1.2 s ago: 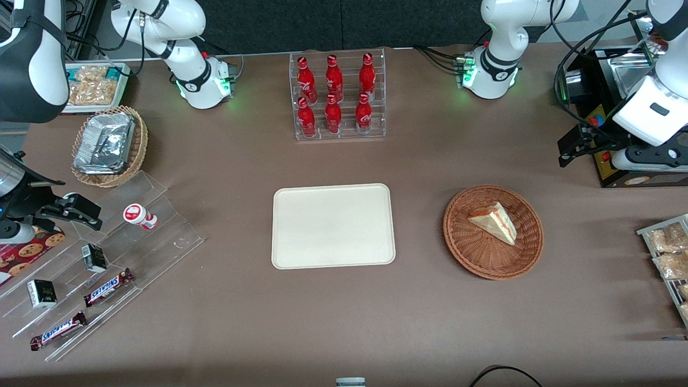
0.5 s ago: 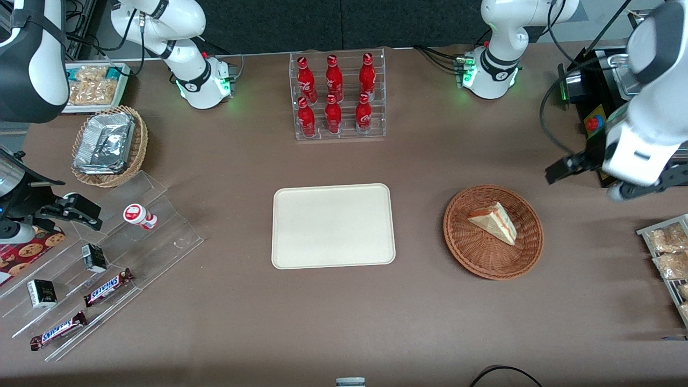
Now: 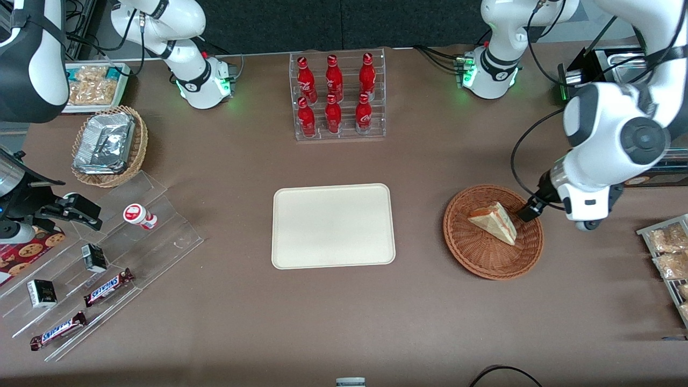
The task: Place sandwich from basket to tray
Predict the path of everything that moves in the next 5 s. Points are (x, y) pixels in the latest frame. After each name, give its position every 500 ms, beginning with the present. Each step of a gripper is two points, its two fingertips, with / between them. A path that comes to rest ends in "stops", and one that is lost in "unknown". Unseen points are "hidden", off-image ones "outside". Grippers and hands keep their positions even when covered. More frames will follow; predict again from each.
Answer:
triangular sandwich: (495, 223) (495, 223) (495, 223) (491, 226) (461, 234) (392, 234) (336, 232) (333, 229) stops
gripper: (521, 213)/(541, 188) (505, 223)/(517, 198) (494, 233)/(503, 208) (483, 229)/(488, 217) (464, 225)/(469, 221) (376, 217)/(383, 215) (327, 217)/(335, 216) (328, 220)/(337, 219) (323, 226)/(350, 220) (393, 227)/(428, 219) (488, 211)/(522, 210)

